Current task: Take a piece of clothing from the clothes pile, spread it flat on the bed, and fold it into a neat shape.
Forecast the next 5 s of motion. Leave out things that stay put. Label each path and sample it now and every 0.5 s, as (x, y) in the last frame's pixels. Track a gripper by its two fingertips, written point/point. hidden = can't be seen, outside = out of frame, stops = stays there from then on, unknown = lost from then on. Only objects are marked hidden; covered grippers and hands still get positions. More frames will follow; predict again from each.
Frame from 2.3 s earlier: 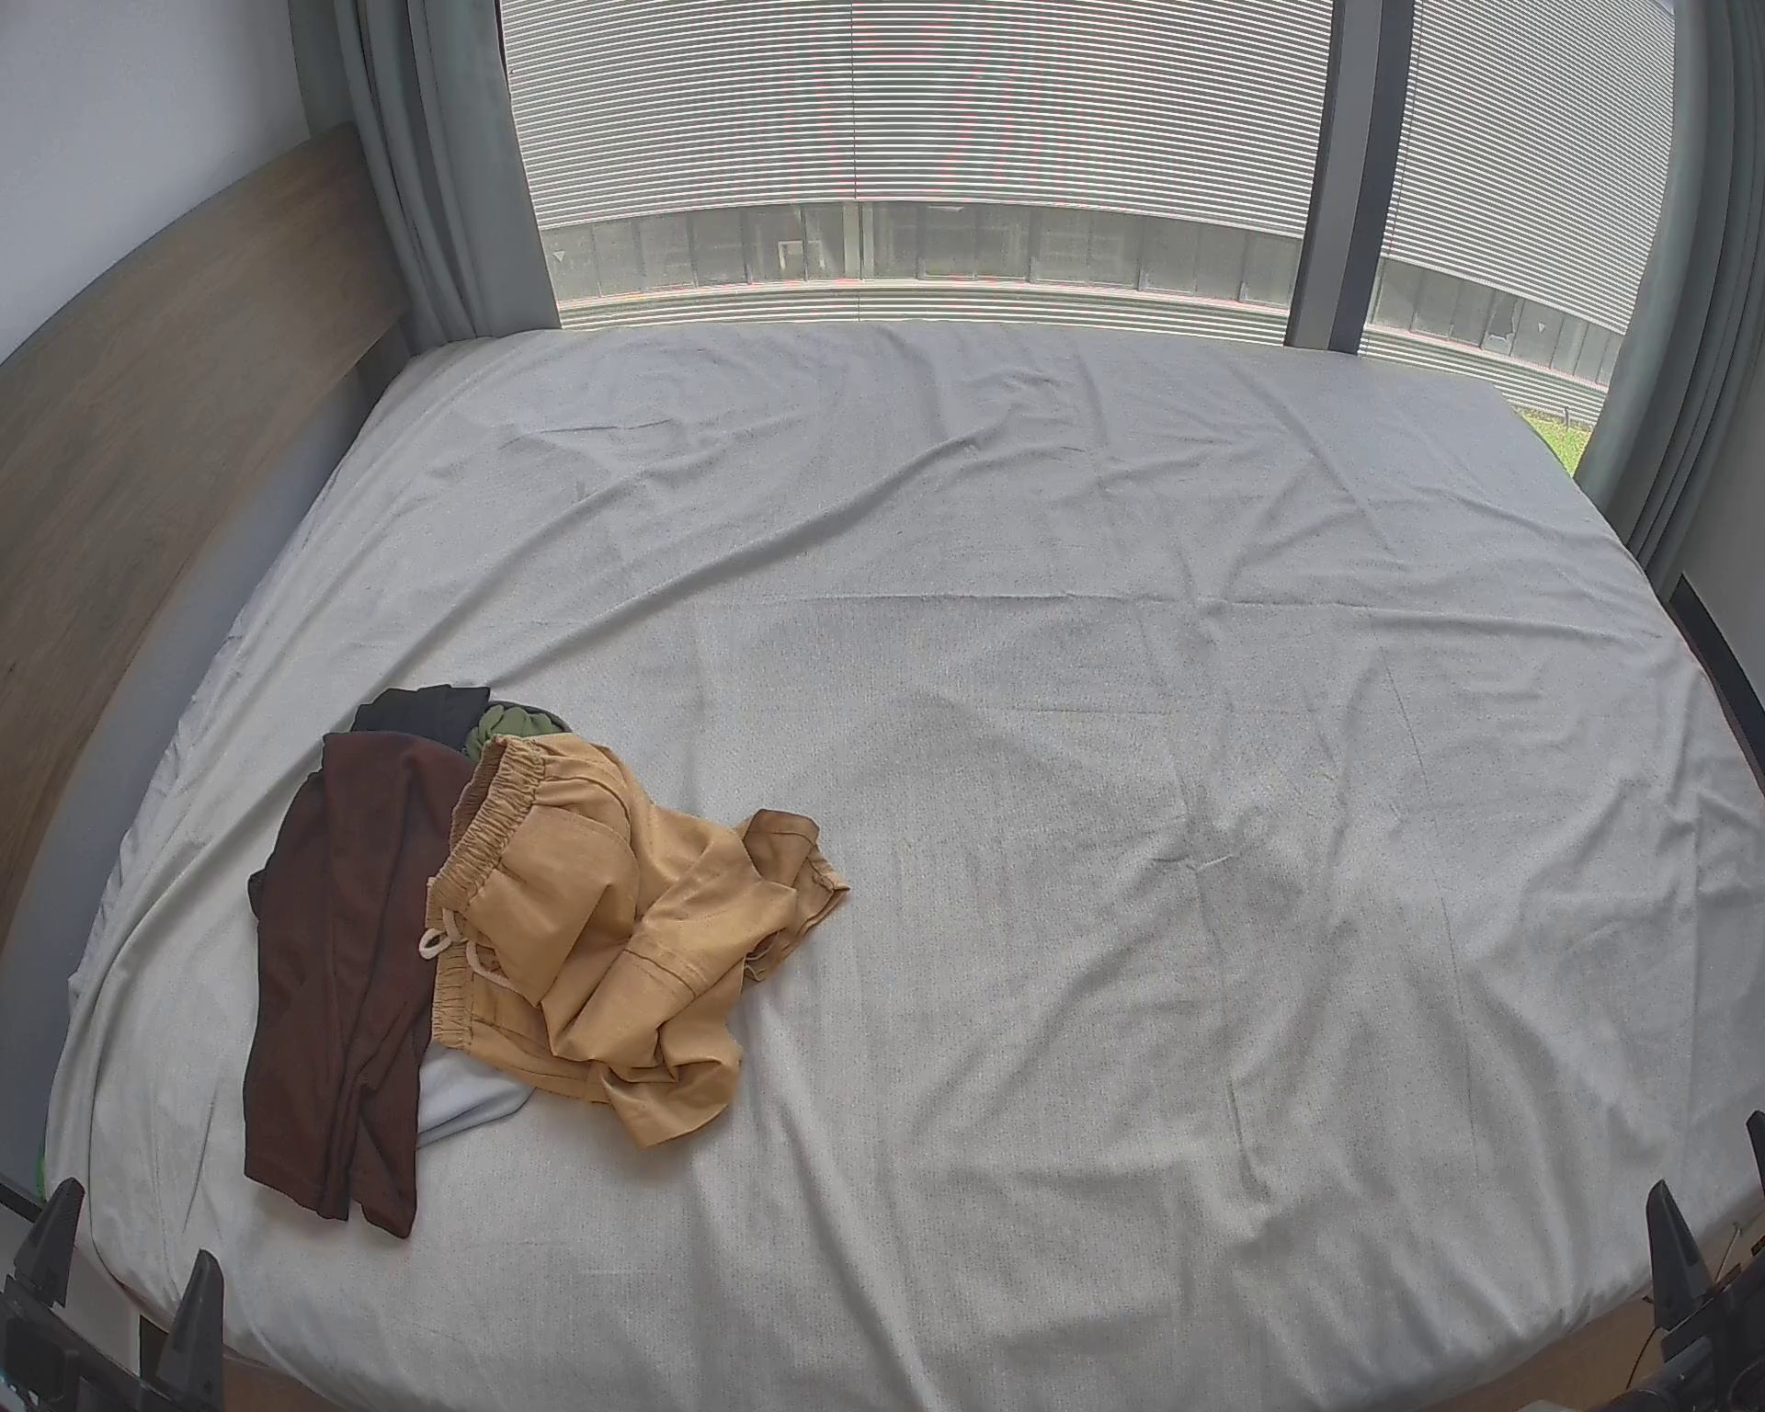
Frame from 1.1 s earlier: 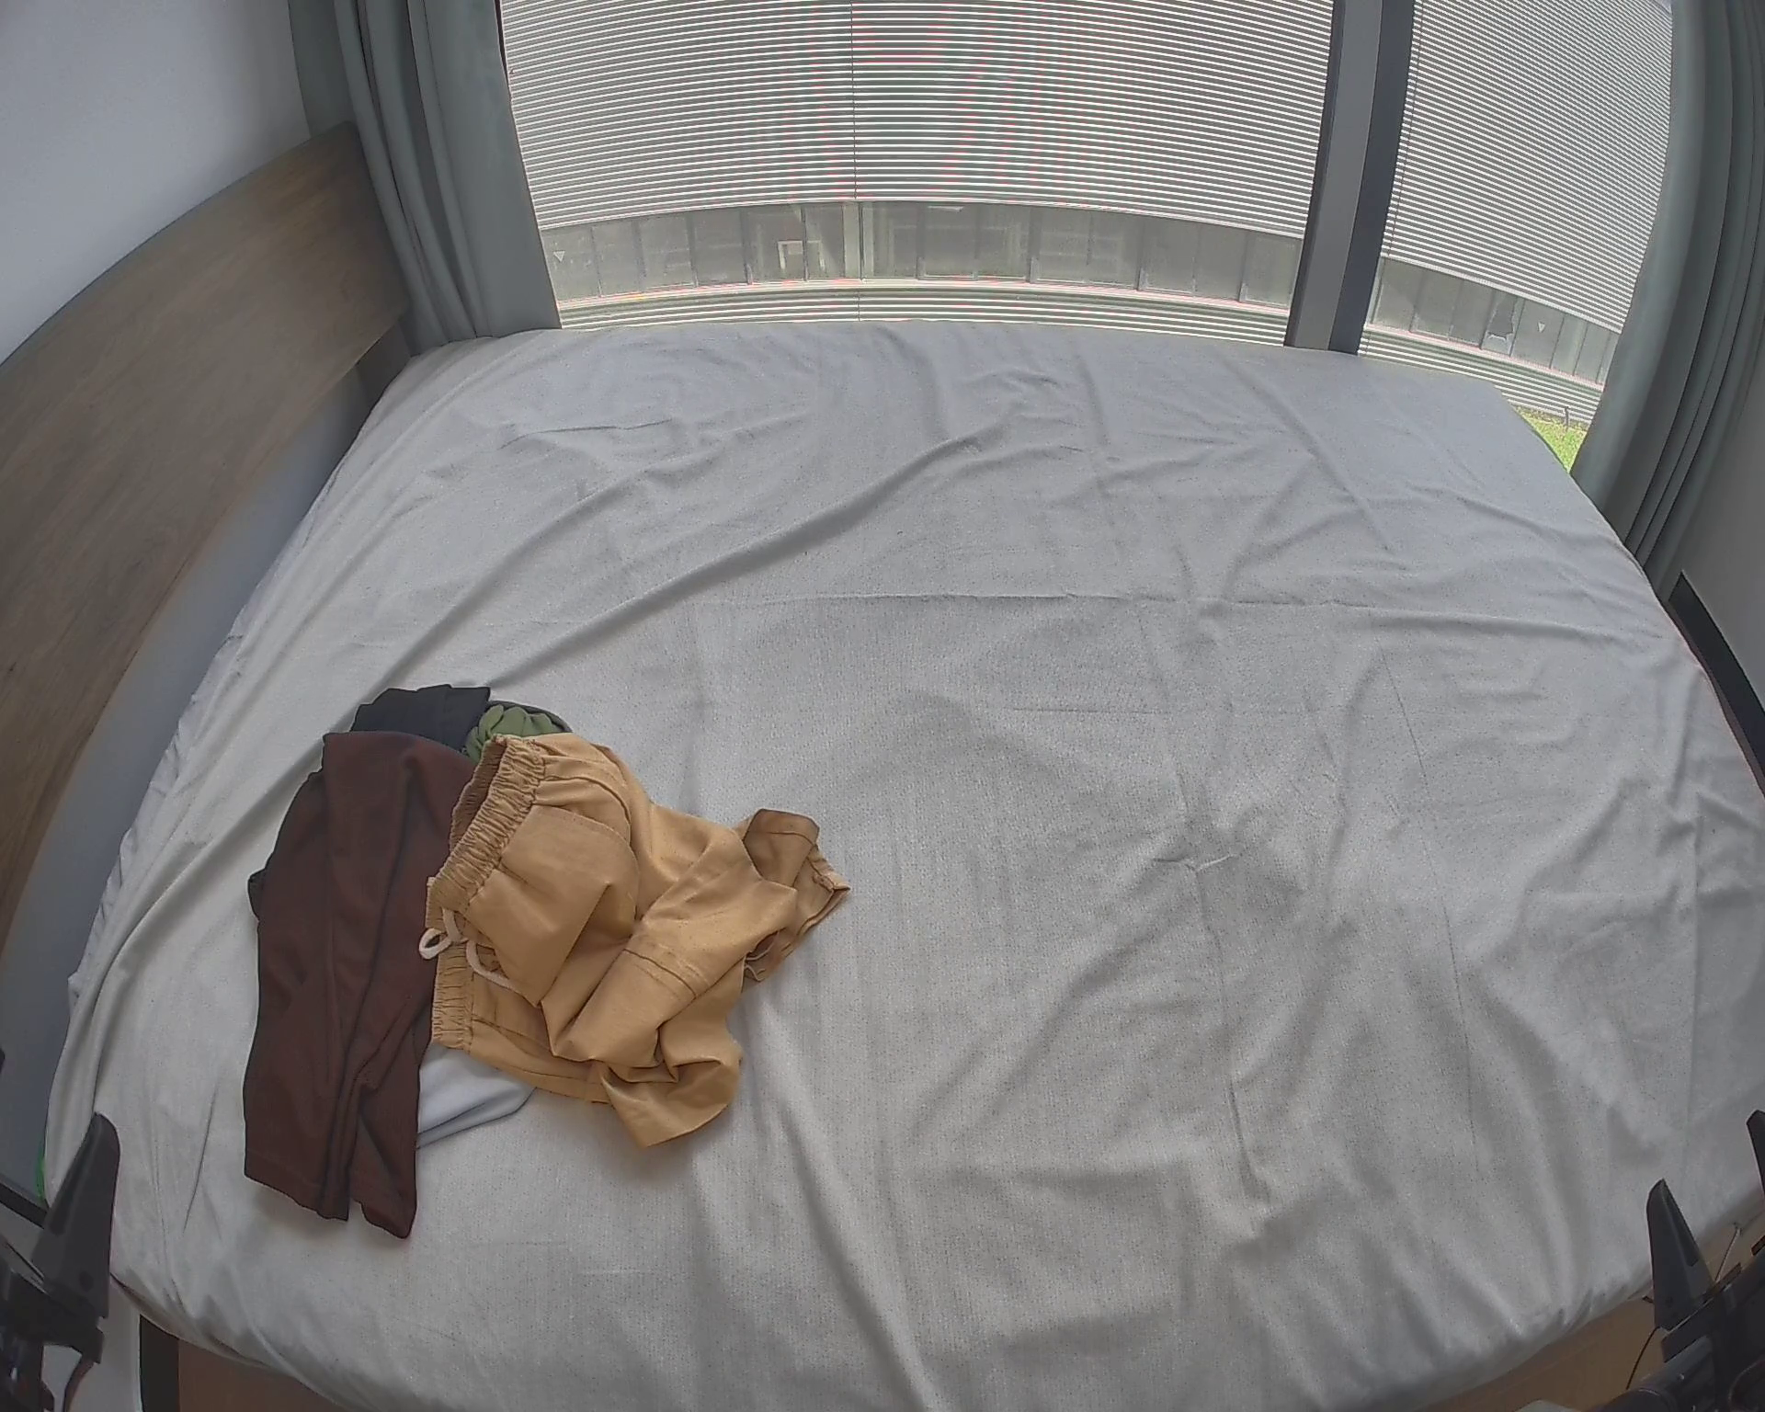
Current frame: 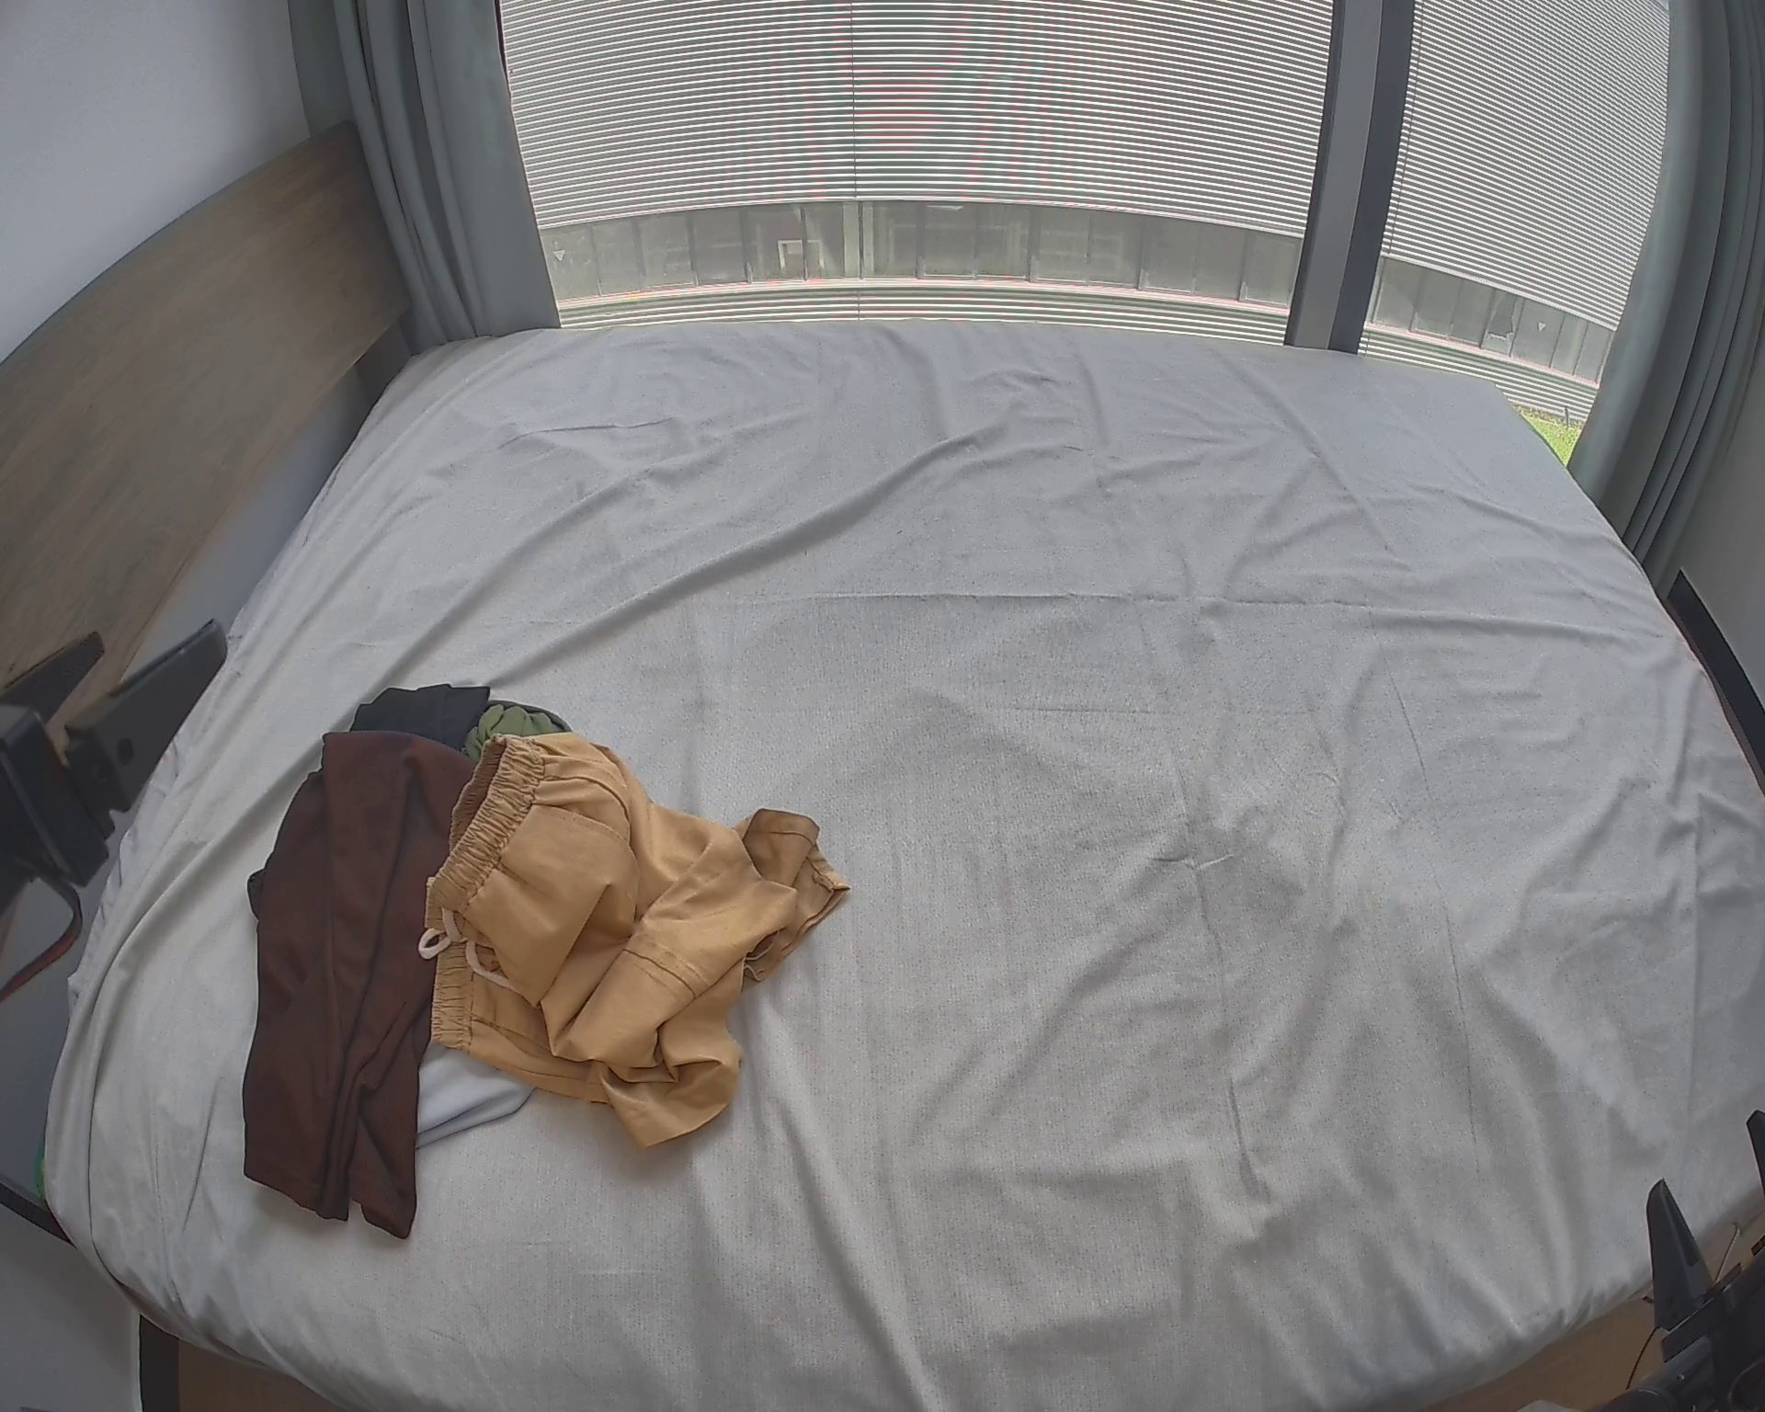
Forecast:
tan drawstring shorts: (618, 929) (618, 929) (618, 929) (618, 929) (618, 929) (618, 929) (618, 929) (618, 929) (621, 928) (628, 921) (662, 891)
robot's left gripper: (98, 639)/(212, 635) (213, 649)/(327, 611) (301, 687)/(418, 646) (354, 728)/(463, 695) (403, 755)/(511, 727) (437, 787)/(542, 762) (478, 782)/(579, 758) (508, 794)/(606, 771) (573, 796)/(579, 794) (599, 738)/(604, 735) (675, 648)/(681, 644)

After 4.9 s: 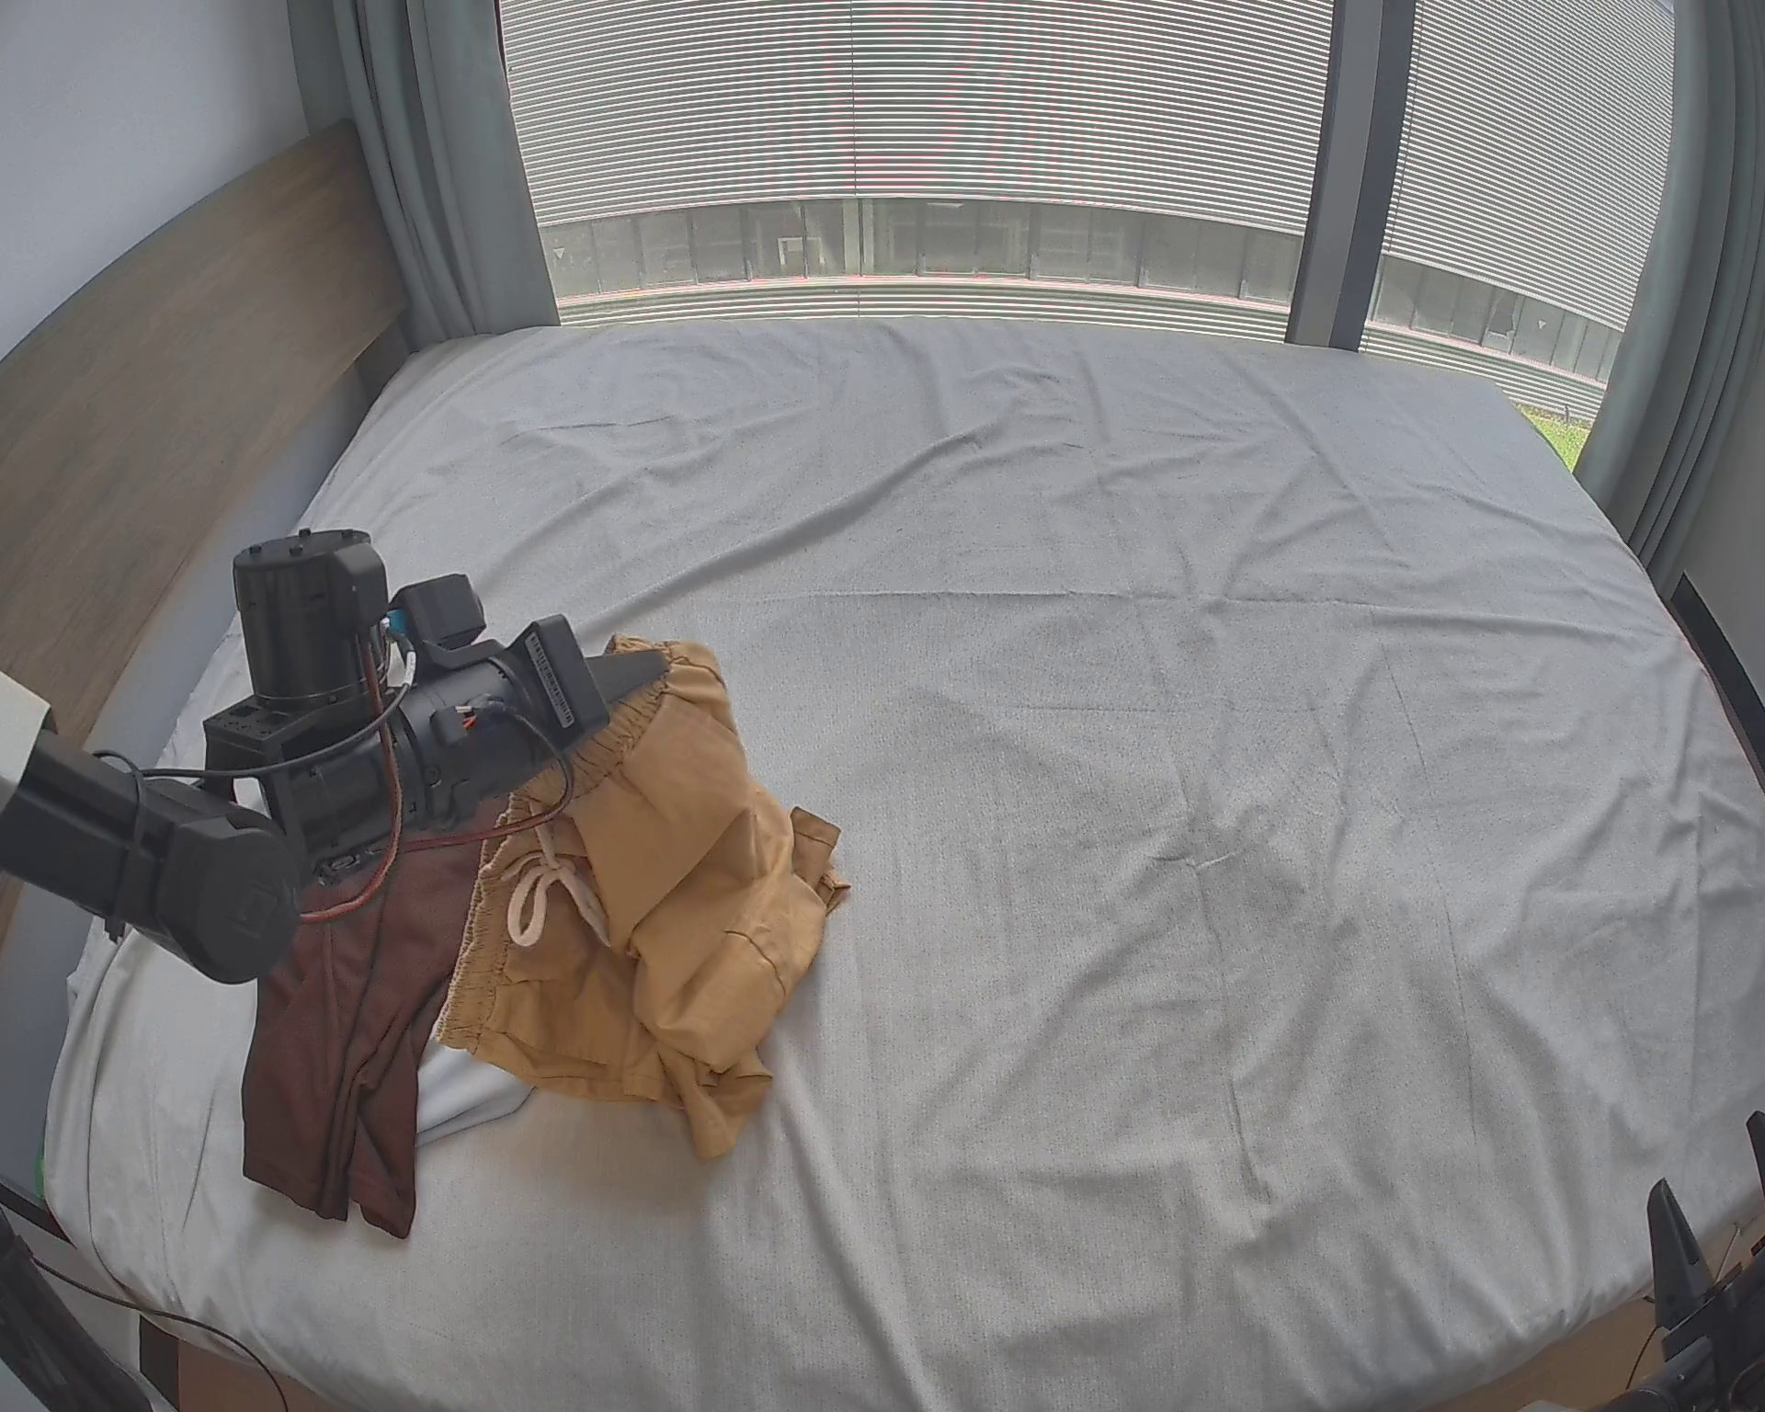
tan drawstring shorts: (648, 899) (747, 849) (893, 774) (1014, 718) (1018, 768) (967, 857) (936, 865) (905, 873) (879, 871) (864, 869) (860, 870)
robot's left gripper: (654, 663)/(659, 659) (774, 548)/(779, 541) (907, 391)/(910, 379) (1057, 254)/(1057, 239) (1069, 420)/(1068, 407) (943, 536)/(945, 526) (821, 570)/(824, 562) (739, 623)/(743, 616) (684, 610)/(688, 603) (651, 595)/(654, 588) (652, 596)/(655, 589)
robot's right gripper: (1668, 1174)/(1757, 1111) (1668, 1174)/(1757, 1111) (1668, 1174)/(1757, 1111) (1667, 1174)/(1757, 1111) (1667, 1174)/(1757, 1111) (1667, 1174)/(1757, 1111) (1667, 1174)/(1758, 1111) (1667, 1175)/(1757, 1111) (1667, 1175)/(1757, 1111) (1710, 1140)/outside (1721, 938)/outside

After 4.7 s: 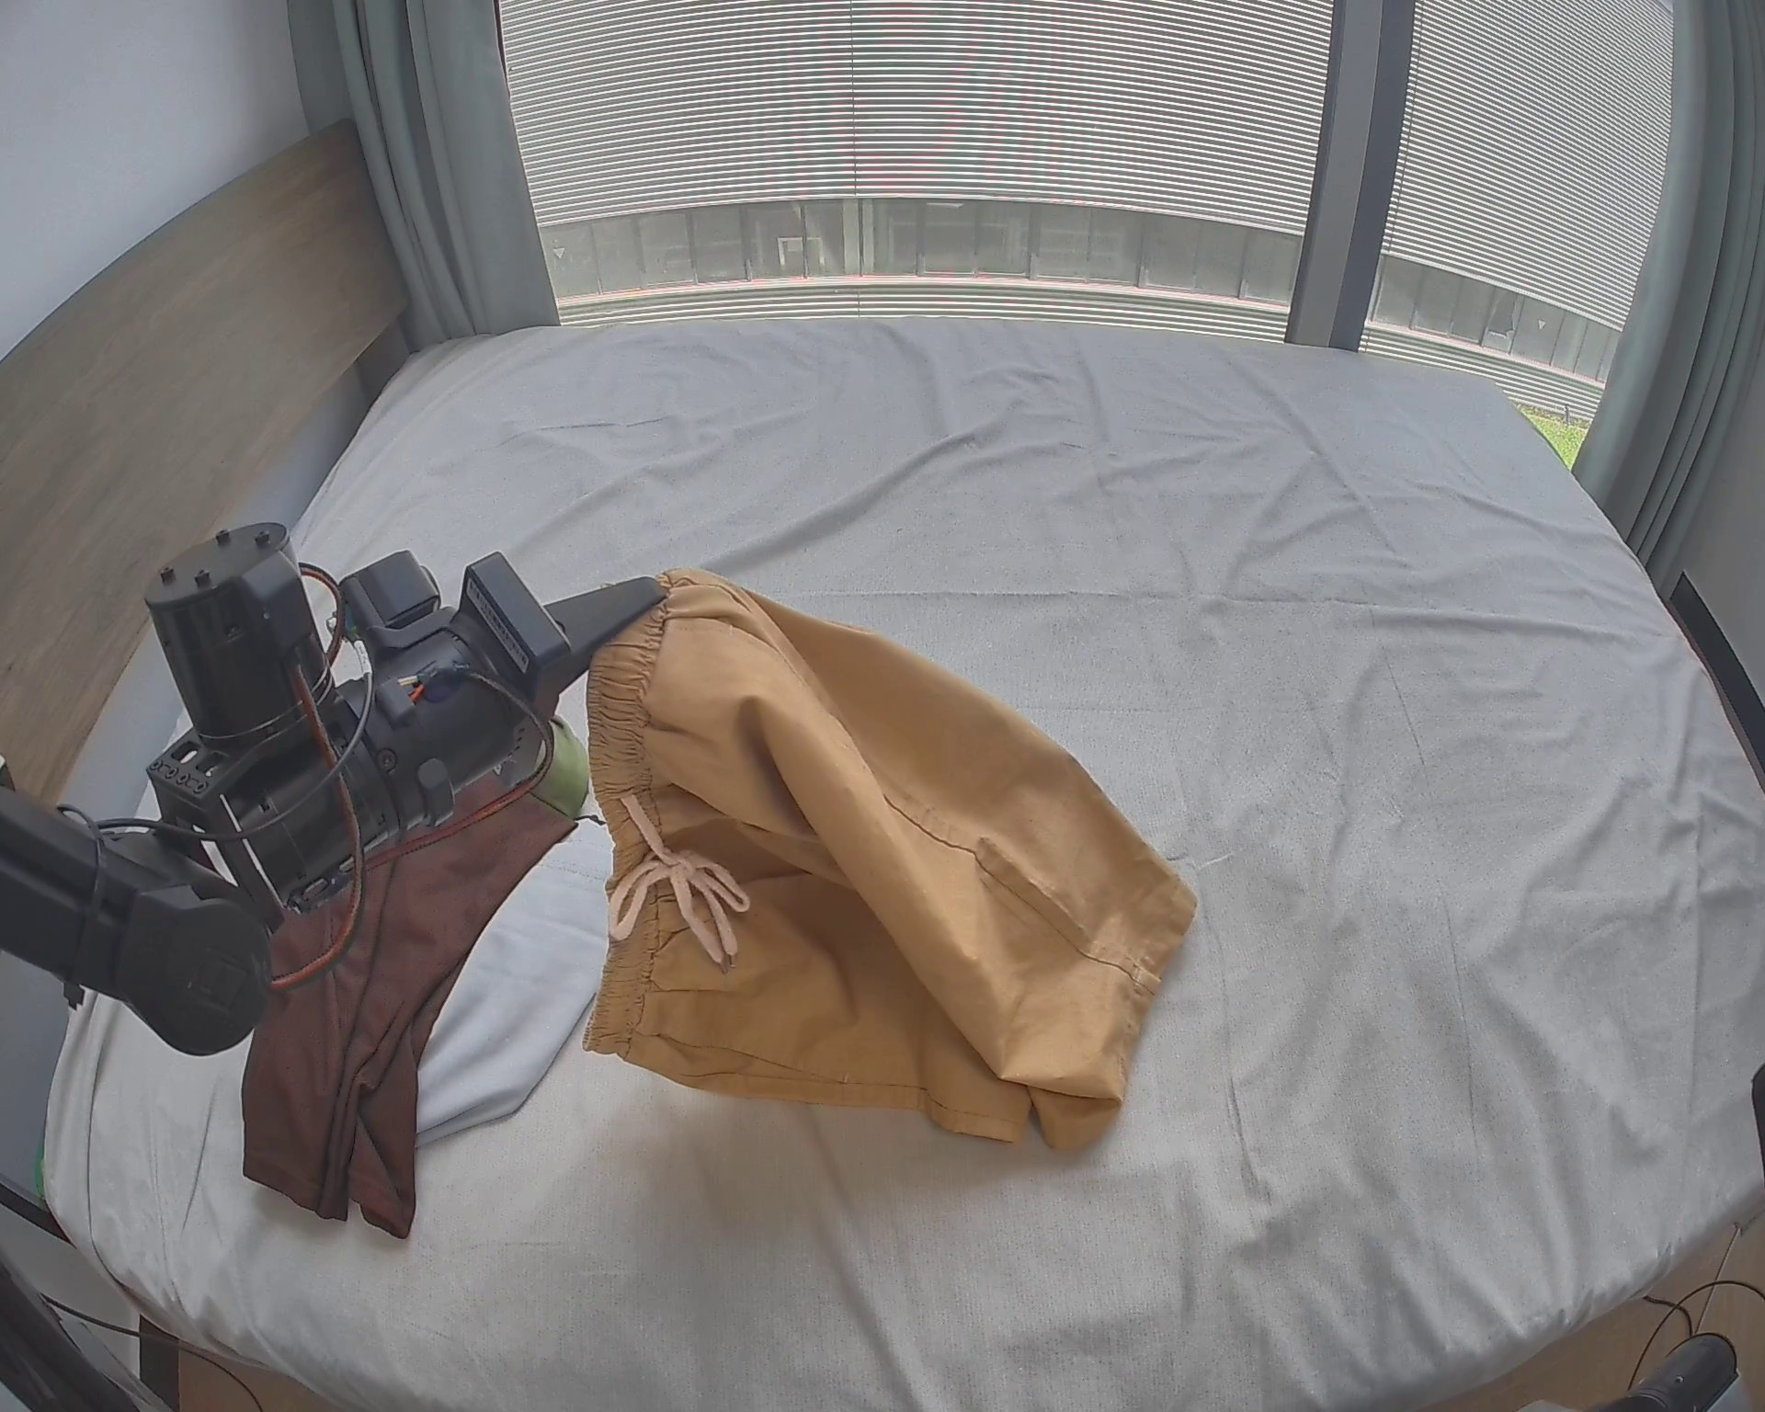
robot's left gripper: (650, 594)/(653, 587) (653, 596)/(656, 590) (651, 604)/(655, 597) (651, 613)/(655, 607) (644, 616)/(647, 610) (646, 625)/(649, 619) (622, 624)/(625, 618) (622, 618)/(625, 612) (628, 629)/(632, 623) stops
robot's right gripper: outside (1654, 807)/(1708, 774) (1461, 726)/(1535, 730) (1333, 815)/(1413, 830) (1257, 832)/(1340, 857) (1186, 901)/(1268, 927) (1138, 965)/(1218, 994) (1097, 979)/(1175, 1012) (1069, 948)/(1140, 989) (1080, 925)/(1141, 965) (1078, 920)/(1135, 957)

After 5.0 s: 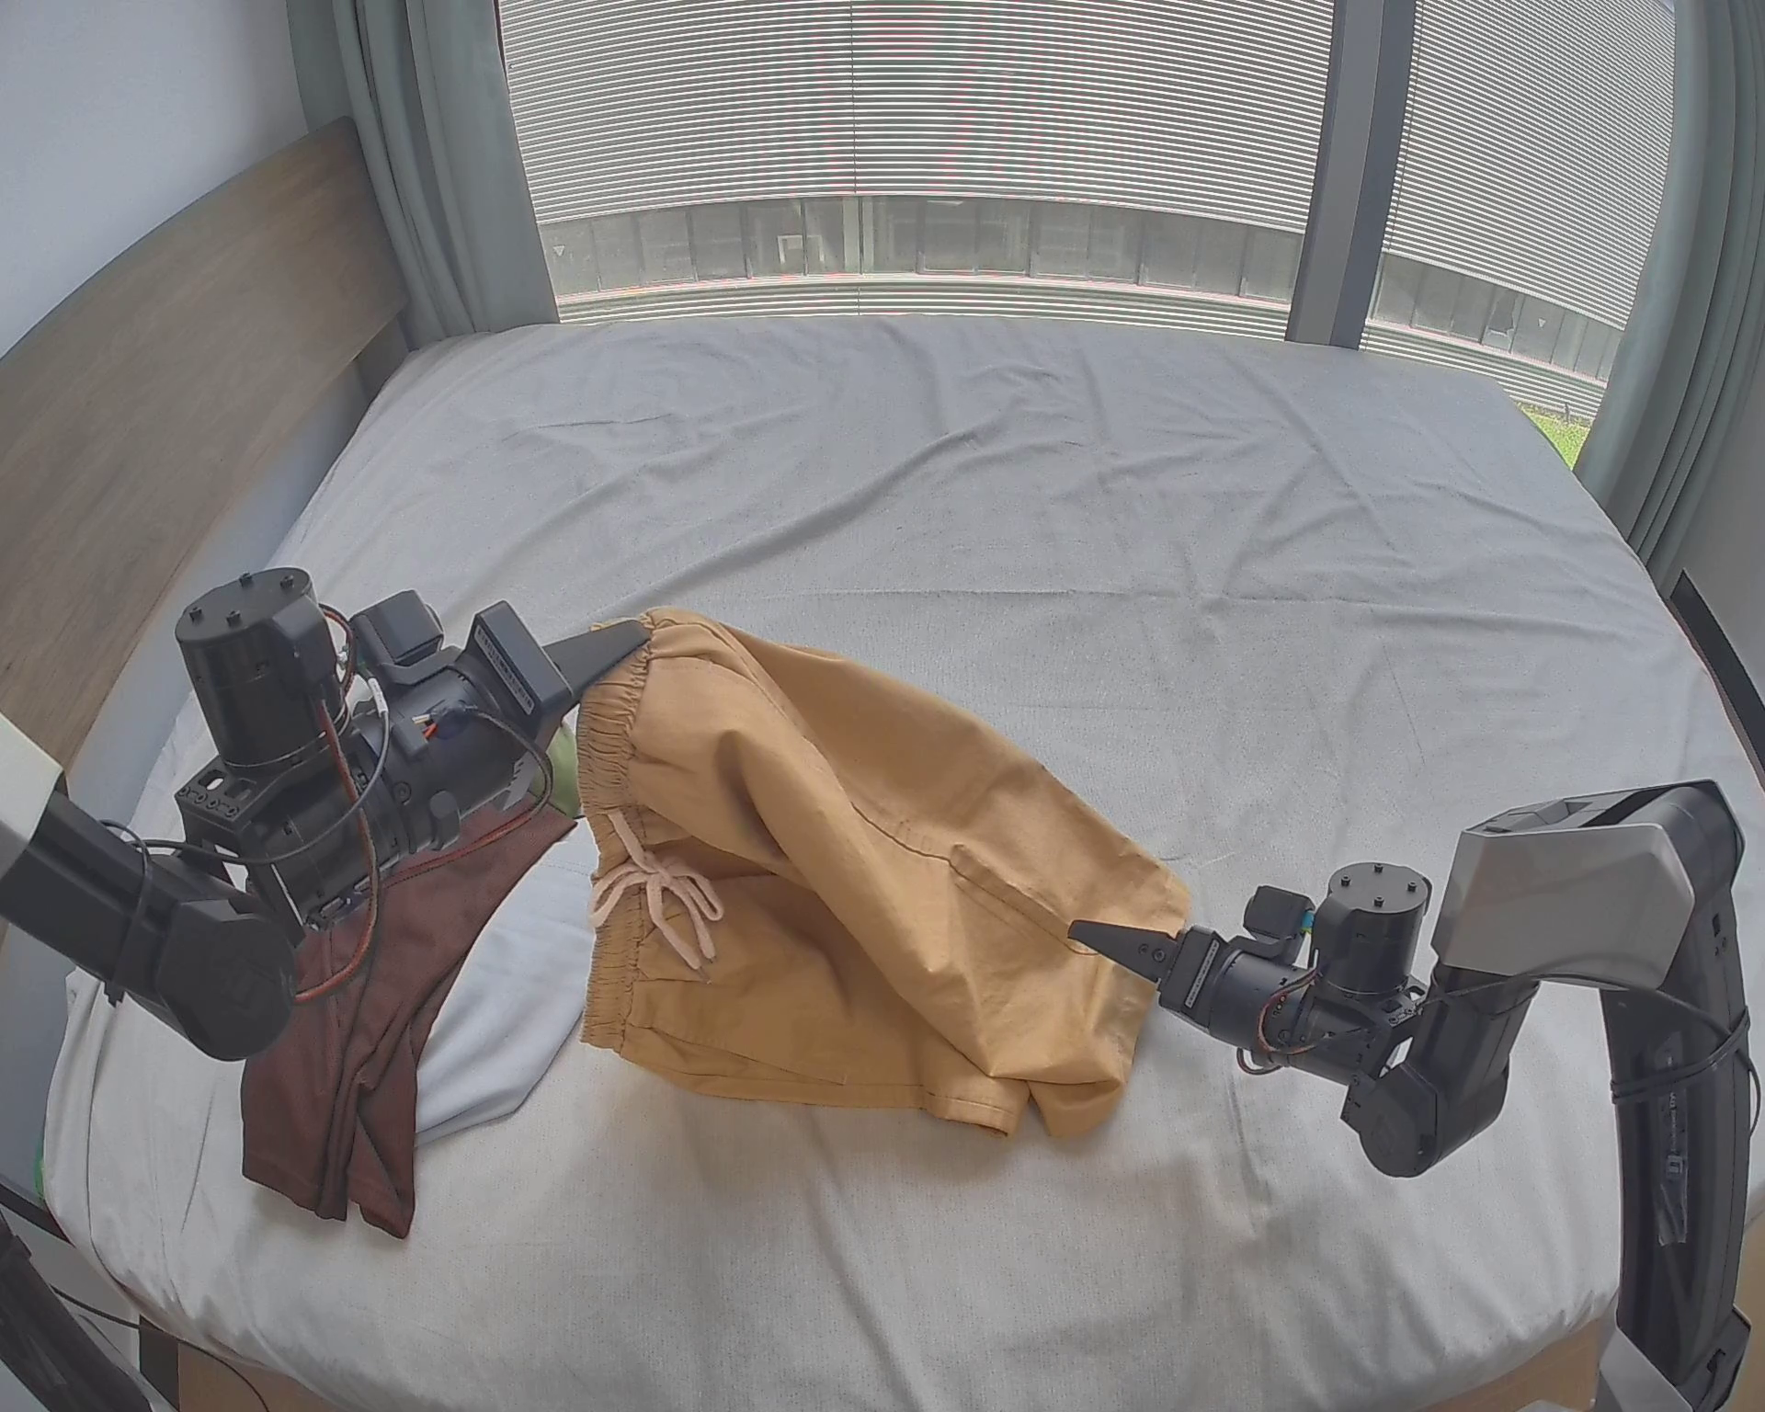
tan drawstring shorts: (849, 885) (849, 885) (851, 883) (854, 880) (868, 865) (885, 847) (903, 831) (921, 811) (961, 781) (979, 762) (937, 781)
robot's left gripper: (635, 635)/(638, 629) (636, 637)/(639, 631) (636, 637)/(639, 632) (638, 634)/(642, 628) (631, 597)/(634, 591) (618, 612)/(621, 607) (586, 626)/(589, 622) (562, 614)/(564, 610) (514, 616)/(515, 613) (500, 641)/(501, 638) (475, 611)/(477, 608)
robot's right gripper: (1078, 920)/(1135, 957) (1061, 911)/(1117, 945) (1061, 916)/(1109, 944) (1096, 936)/(1098, 938) (1142, 861)/(1145, 862) (1198, 753)/(1200, 755) (1275, 645)/(1277, 648) (1341, 559)/(1342, 561) (1422, 473)/(1423, 476) (1474, 461)/(1475, 464) (1437, 520)/(1437, 523)

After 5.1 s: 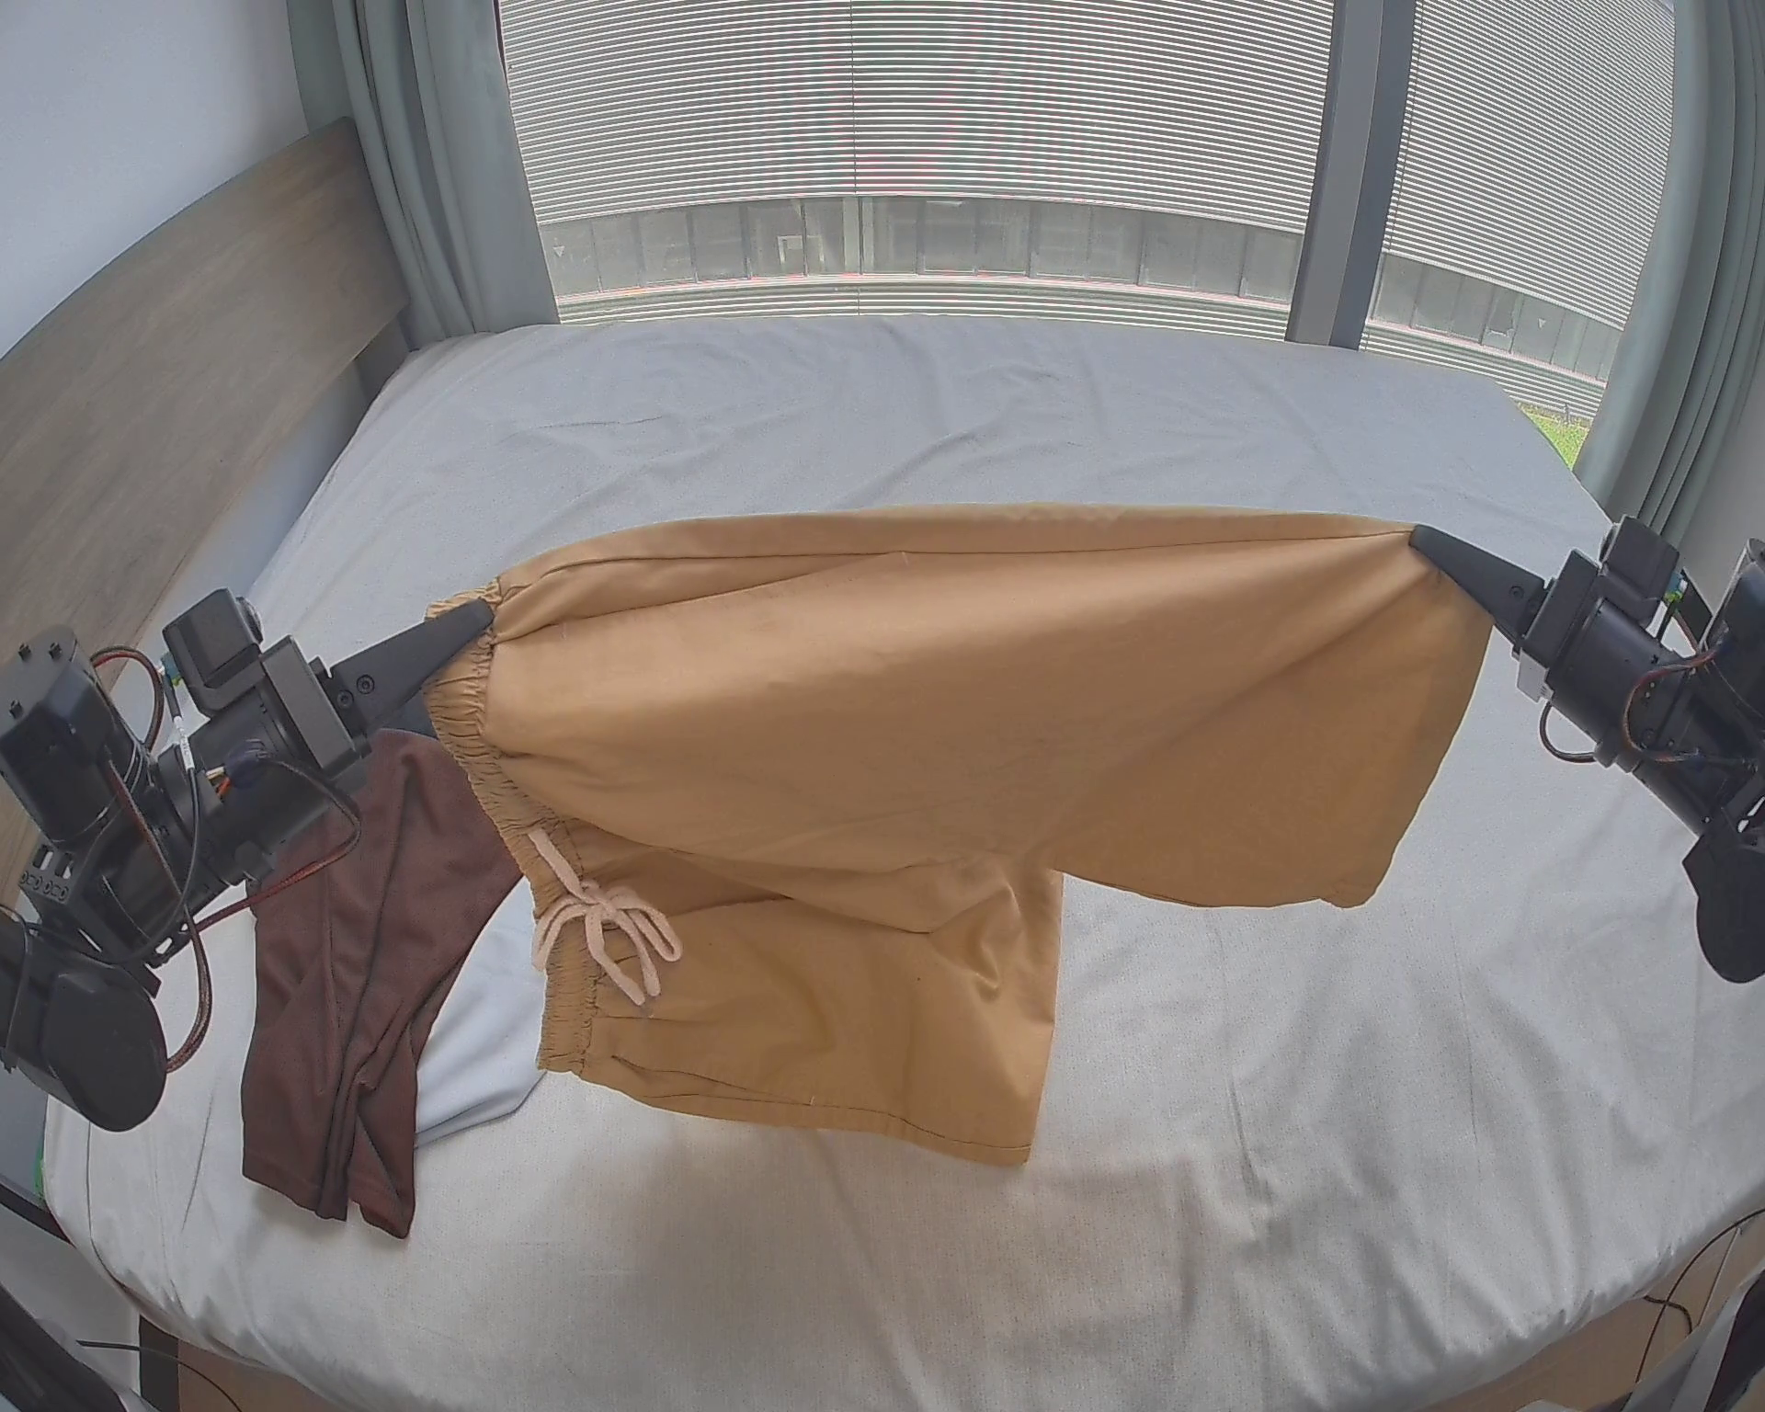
tan drawstring shorts: (927, 786) (891, 800) (886, 795) (883, 801) (879, 809) (858, 838) (844, 878) (844, 891) stops
robot's left gripper: (476, 612)/(477, 608) (491, 626)/(493, 623) (517, 598)/(520, 594) (555, 604)/(558, 600) (561, 593)/(563, 590) (551, 606)/(585, 565) (546, 640)/(601, 572) (505, 708)/(578, 648) (506, 771)/(581, 725) (536, 787)/(615, 747) (549, 797)/(629, 759)
robot's right gripper: (1423, 526)/(1424, 528) (1342, 552)/(1344, 554) (1281, 546)/(1283, 548) (1245, 547)/(1247, 548) (1213, 550)/(1215, 552) (1175, 532)/(1214, 560) (1173, 598)/(1226, 628) (1138, 790)/(1203, 801) (1068, 899)/(1142, 897) (1022, 940)/(1099, 934) (1006, 941)/(1057, 937)

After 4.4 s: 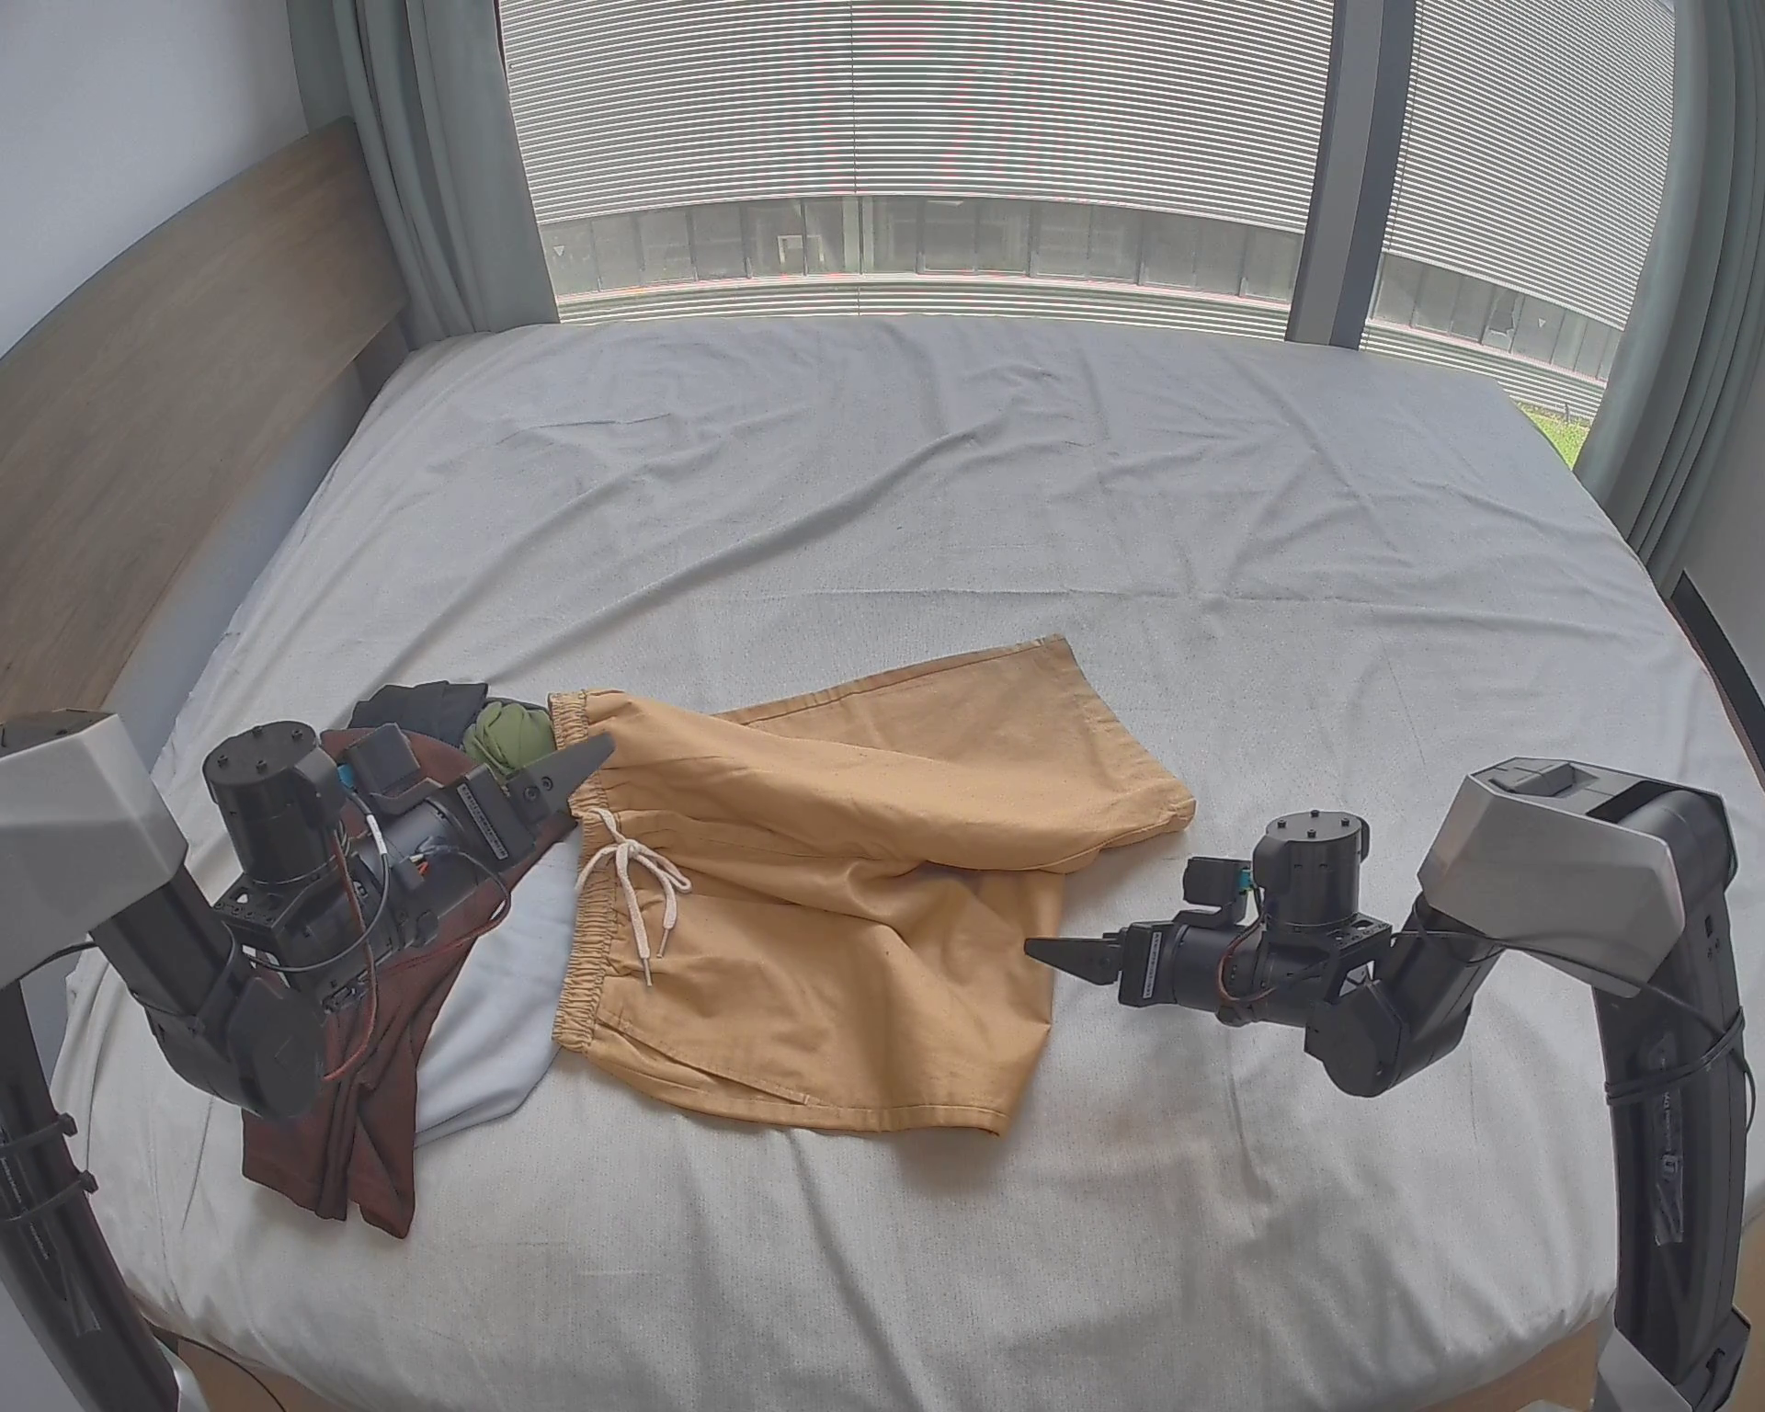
robot's left gripper: (526, 781)/(604, 739) (548, 796)/(628, 758) (547, 801)/(627, 764) (549, 806)/(628, 769) (550, 810)/(629, 773) (550, 814)/(629, 777) (543, 812)/(621, 774) stops
robot's right gripper: (1034, 934)/(1110, 928) (1003, 939)/(1076, 934) (1035, 965)/(1039, 965) (1078, 1001)/(1082, 1001) (1016, 936)/(1020, 935) (930, 862)/(934, 861) (863, 880)/(872, 878) (799, 920)/(892, 899) (897, 936)/(993, 920) (899, 968)/(992, 952) (844, 974)/(937, 963)

